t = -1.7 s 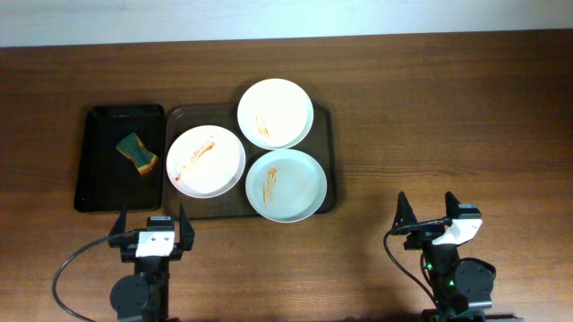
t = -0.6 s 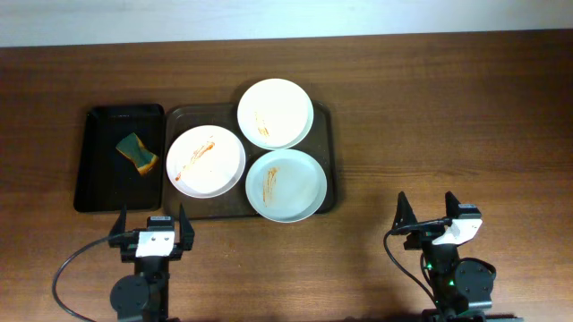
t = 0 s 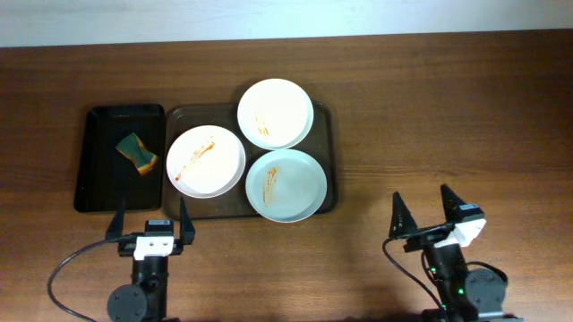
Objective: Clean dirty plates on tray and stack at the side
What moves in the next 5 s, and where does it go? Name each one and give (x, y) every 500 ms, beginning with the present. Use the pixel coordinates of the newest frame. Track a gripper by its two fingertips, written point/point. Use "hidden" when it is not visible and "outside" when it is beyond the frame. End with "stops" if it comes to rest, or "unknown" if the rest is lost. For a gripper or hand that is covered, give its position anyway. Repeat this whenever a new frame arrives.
green and yellow sponge: (137, 153) (137, 153) (137, 153) (137, 153) (137, 153) (137, 153) (137, 153) (138, 154) (148, 156) (169, 156) (190, 155)
robot's left gripper: (126, 197)/(179, 198) (105, 175)/(168, 179) (130, 110)/(178, 111) (145, 126)/(186, 115) (101, 132)/(141, 111) (103, 134)/(143, 113) (121, 148)/(148, 132) (135, 163)/(146, 155) (135, 140)/(135, 140) (196, 145)/(196, 145) (200, 156)/(200, 156)
robot's right gripper: (398, 193)/(442, 185) (410, 149)/(459, 140) (391, 108)/(437, 110) (302, 114)/(337, 117) (234, 157)/(254, 154) (236, 157)/(244, 157) (240, 156)/(240, 156) (240, 157)/(240, 157) (241, 161)/(242, 161) (245, 156)/(245, 156) (235, 166)/(250, 168)

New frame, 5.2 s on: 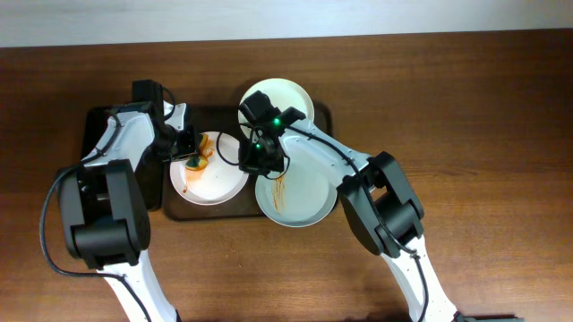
green and yellow sponge: (199, 155) (192, 170) (185, 186) (193, 181) (205, 172) (212, 165) (205, 166) (197, 167) (190, 175) (184, 190) (185, 174)
robot's left gripper: (198, 153)/(198, 153) (203, 165)/(203, 165) (182, 196)/(182, 196) (225, 174)/(225, 174) (184, 190)/(184, 190) (196, 165)/(196, 165) (217, 168)/(217, 168) (189, 202)/(189, 202) (207, 178)/(207, 178) (196, 183)/(196, 183) (189, 158)/(189, 158)
robot's right gripper: (247, 172)/(247, 172) (242, 162)/(242, 162) stops

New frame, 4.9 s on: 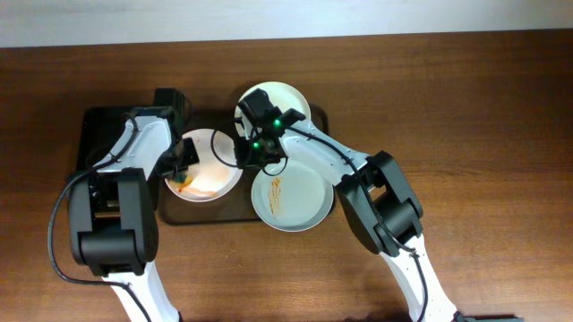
green and yellow sponge: (182, 177) (196, 162) (194, 148) (162, 141) (136, 134) (139, 135) (169, 138) (174, 138) (177, 145) (181, 156) (183, 166)
pale pink plate: (203, 165) (204, 166) (202, 183) (202, 140) (203, 102) (209, 103) (213, 162) (206, 171) (206, 166) (208, 161) (209, 159)
robot's left gripper: (180, 173)/(180, 173) (198, 158)/(198, 158) (197, 148)/(197, 148) (148, 134)/(148, 134) (133, 130)/(133, 130) (132, 130)/(132, 130) (174, 136)/(174, 136) (175, 133)/(175, 133) (175, 133)/(175, 133) (201, 178)/(201, 178) (188, 174)/(188, 174)
robot's right gripper: (239, 165)/(239, 165) (233, 183)/(242, 183) (240, 181)/(241, 181) (260, 145)/(260, 145) (250, 102)/(250, 101) (244, 111)/(244, 111) (250, 157)/(250, 157) (241, 167)/(251, 165) (243, 163)/(243, 163) (248, 160)/(248, 161) (248, 160)/(248, 160)

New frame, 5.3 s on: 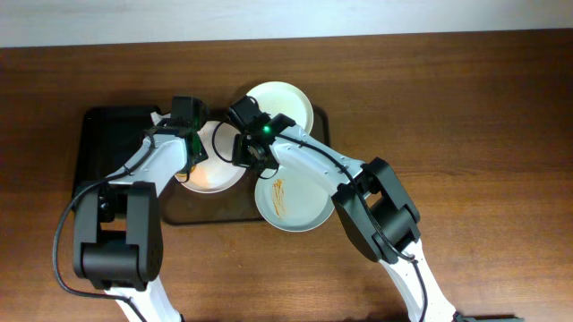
green and yellow sponge: (184, 171) (205, 168) (187, 118) (168, 115) (149, 129) (136, 139) (136, 139) (137, 141) (138, 144) (141, 143) (141, 139)
pale pink plate: (209, 157) (211, 161) (211, 159) (212, 147) (214, 131) (252, 121) (364, 123) (382, 141) (381, 146) stops
light blue plate: (295, 194) (295, 194) (295, 194) (295, 194) (295, 194) (295, 194) (295, 194) (295, 194) (295, 194) (288, 193) (233, 180)
robot's left gripper: (179, 160)/(179, 160) (209, 171)/(209, 171) (172, 126)/(172, 126) (150, 126)/(150, 126) (132, 130)/(132, 130) (132, 130)/(132, 130) (132, 130)/(132, 130) (132, 131)/(132, 131) (134, 135)/(134, 135) (138, 135)/(138, 135) (138, 130)/(138, 130)
robot's right gripper: (248, 160)/(248, 160) (249, 160)/(249, 160) (249, 160)/(249, 160) (253, 150)/(253, 150) (253, 105)/(253, 105) (258, 119)/(258, 119) (406, 129)/(406, 129) (408, 163)/(425, 172) (328, 184)/(350, 186) (334, 199)/(334, 199) (269, 181)/(269, 181)

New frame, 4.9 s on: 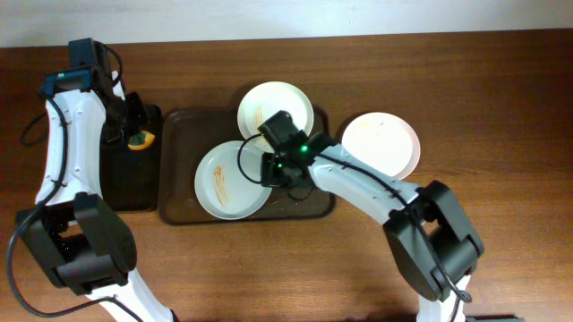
green and yellow sponge: (141, 140) (144, 139) (201, 164) (209, 186) (209, 173) (209, 175) (198, 185) (202, 180) (205, 172) (204, 171) (209, 170)
light blue plate: (235, 180) (225, 180) (223, 174) (223, 176) stops
robot's left gripper: (138, 130)/(138, 130) (142, 129)/(142, 129) (198, 153)/(198, 153) (212, 188)/(212, 188) (212, 182)/(212, 182) (208, 168)/(208, 168) (212, 169)/(212, 169) (225, 173)/(225, 173) (206, 194)/(206, 194) (197, 168)/(197, 168) (219, 166)/(219, 166)
robot's right gripper: (272, 178)/(272, 178) (258, 178)/(268, 179) (262, 175)/(262, 175) stops

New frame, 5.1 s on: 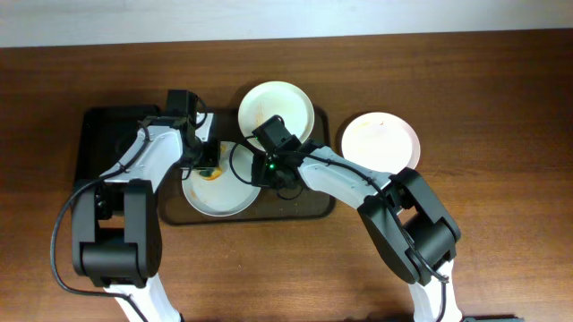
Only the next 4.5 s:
green and yellow sponge: (210, 170) (211, 199) (167, 154) (164, 146) (160, 137) (157, 129) stops
light blue plate: (221, 179) (222, 182) (218, 185) (236, 168) (253, 150) (270, 132) (362, 129) (381, 142) stops
cream white plate: (276, 117) (276, 117) (276, 117) (276, 117) (276, 117) (276, 117) (276, 117) (276, 117) (276, 117) (260, 147)
robot's left gripper: (211, 162)/(211, 162) (214, 196)/(214, 196) (165, 143)/(165, 143) (149, 118)/(149, 118) stops
robot's right gripper: (260, 179)/(260, 179) (259, 180)/(259, 180) (258, 182)/(258, 182) (315, 140)/(315, 140) (308, 133)/(308, 133) (308, 136)/(308, 136) (425, 133)/(425, 134) (410, 145)/(425, 153) (305, 125)/(321, 129) (300, 148)/(300, 148)

